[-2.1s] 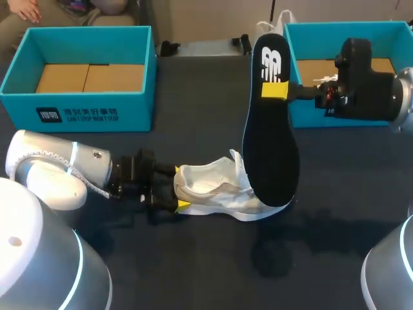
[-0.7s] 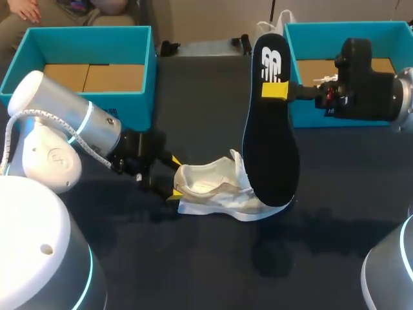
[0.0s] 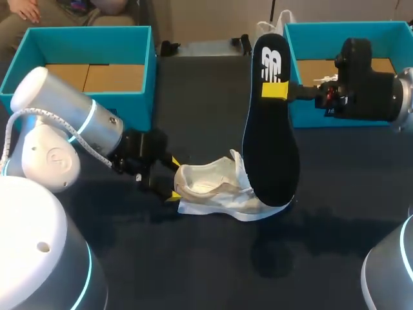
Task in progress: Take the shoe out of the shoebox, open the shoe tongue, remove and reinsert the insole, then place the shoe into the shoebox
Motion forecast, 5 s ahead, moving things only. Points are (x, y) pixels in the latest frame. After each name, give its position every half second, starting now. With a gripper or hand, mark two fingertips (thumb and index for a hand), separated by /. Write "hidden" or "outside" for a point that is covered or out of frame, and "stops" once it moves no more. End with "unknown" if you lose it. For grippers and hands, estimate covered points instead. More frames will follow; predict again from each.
robot's left gripper: (178, 171)/(179, 197) (174, 165)/(174, 194) (175, 161)/(172, 189) (179, 157)/(175, 185) (181, 156)/(178, 184) (181, 156)/(178, 185) (194, 146)/(189, 175) (210, 143)/(206, 169) (223, 156)/(220, 179) (223, 171)/(222, 180) (218, 178)/(217, 179)

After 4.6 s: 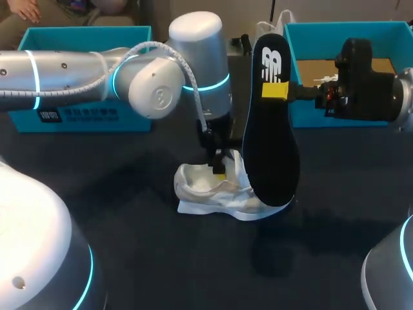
white sneaker: (232, 190) (222, 189) (215, 181) (210, 170) (211, 167) (215, 174) (218, 183) (222, 192) stops
black and blue insole: (271, 124) (271, 124) (271, 124) (271, 124) (271, 124) (271, 124) (271, 124) (271, 124) (271, 124) (271, 124) (292, 123)
robot's left gripper: (223, 173)/(222, 179) (216, 176)/(215, 177) (215, 164)/(214, 164) (220, 156)/(219, 156) (222, 156)/(220, 155) (231, 164)/(230, 163) (232, 177)/(230, 176) (234, 183)/(229, 181) (251, 170)/(224, 161) (260, 140)/(228, 135) (255, 108)/(220, 106)
robot's right gripper: (263, 92)/(263, 92) (263, 92)/(263, 92) (263, 92)/(263, 92) (263, 92)/(263, 92) (263, 92)/(263, 92) (263, 92)/(263, 92) (263, 92)/(263, 92) (263, 92)/(263, 92) (263, 92)/(263, 92) (263, 92)/(263, 92) (286, 90)/(286, 90)

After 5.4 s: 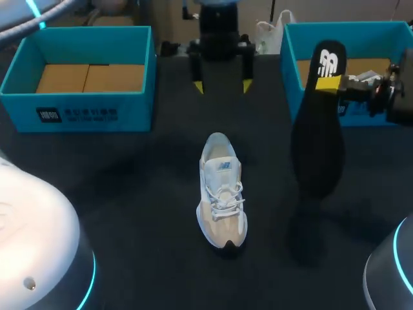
black and blue insole: (320, 123) (313, 112) (298, 93) (282, 87) (266, 87) (257, 84) (252, 81) (247, 80) (243, 80) (236, 78) (226, 79)
robot's left gripper: (242, 90)/(205, 91) (235, 75)/(199, 85) (217, 63)/(186, 82) (210, 66)/(184, 88) (211, 61)/(186, 85) (220, 60)/(203, 86) (227, 60)/(217, 88) (238, 63)/(232, 90) (245, 75)/(244, 81) (243, 77)/(243, 79) (228, 75)/(228, 77)
robot's right gripper: (317, 86)/(317, 87) (308, 76)/(308, 77) (291, 59)/(291, 60) (272, 55)/(272, 56) (254, 57)/(254, 58) (251, 53)/(251, 54) (245, 50)/(245, 51) (237, 52)/(237, 53) (235, 55)/(235, 55) (236, 55)/(236, 66) (253, 61)/(250, 89)

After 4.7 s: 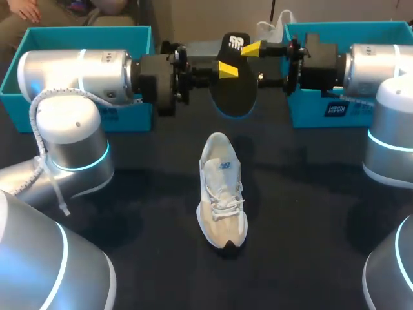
black and blue insole: (234, 77) (221, 79) (217, 83) (221, 80) (223, 75) (223, 72) (221, 73) (221, 82) (223, 101) (225, 110) (226, 112)
human hand: (41, 15)/(37, 23) (41, 15)/(37, 23) (41, 15)/(37, 23) (41, 15)/(37, 23) (39, 10)/(35, 17) (42, 4)/(38, 10) (65, 8)/(61, 15) (65, 27)/(62, 34) (69, 28)/(66, 35) stops
robot's left gripper: (238, 75)/(238, 77) (225, 77)/(224, 80) (221, 81)/(221, 83) (228, 78)/(228, 81) (228, 72)/(228, 75) (226, 75)/(225, 78) (223, 75)/(223, 77) (224, 75)/(224, 76) (227, 89)/(227, 88) (225, 99)/(225, 97) (228, 97)/(228, 96)
robot's right gripper: (241, 54)/(242, 74) (264, 69)/(261, 95) (291, 70)/(286, 96) (291, 69)/(286, 95) (292, 69)/(287, 95) (292, 69)/(287, 95) (292, 69)/(287, 95) (292, 69)/(287, 95) (292, 69)/(287, 95) (287, 72)/(287, 94) (276, 65)/(287, 85)

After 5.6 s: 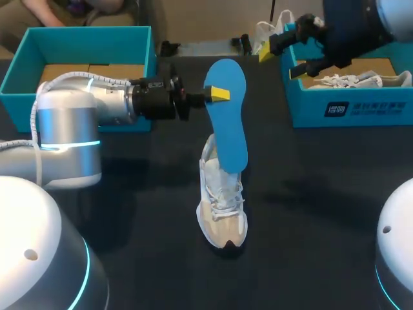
robot's right gripper: (261, 60)/(288, 75) (245, 65)/(283, 74) (230, 69)/(273, 72) (212, 74)/(255, 75) (207, 72)/(250, 75) (223, 72)/(263, 80) (241, 67)/(278, 79) (258, 72)/(288, 89) (273, 79)/(290, 99) (279, 84)/(284, 107) (279, 88)/(281, 112)

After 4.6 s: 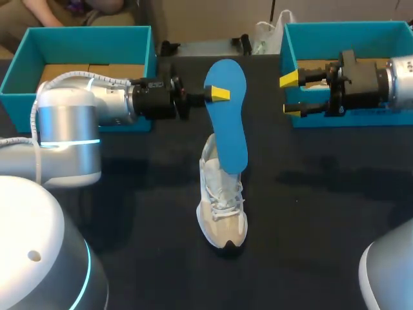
black and blue insole: (227, 114) (227, 114) (225, 106) (216, 80) (214, 70) (213, 65) (212, 70) (210, 80) (216, 79) (223, 85) (237, 87)
robot's left gripper: (229, 97)/(229, 96) (229, 97)/(229, 96) (228, 90)/(228, 88) (218, 74)/(218, 74) (216, 70)/(216, 71) (216, 70)/(215, 72) (215, 70)/(215, 72) (214, 81)/(214, 83) (218, 82)/(218, 83) (226, 86)/(226, 88) (240, 90)/(240, 91)
robot's right gripper: (280, 85)/(284, 109) (279, 87)/(281, 111) (279, 87)/(281, 110) (279, 87)/(281, 110) (278, 87)/(280, 110) (279, 86)/(281, 110) (278, 86)/(280, 110) (278, 86)/(280, 110) (278, 86)/(280, 109) (259, 93)/(261, 116) (248, 96)/(250, 111)

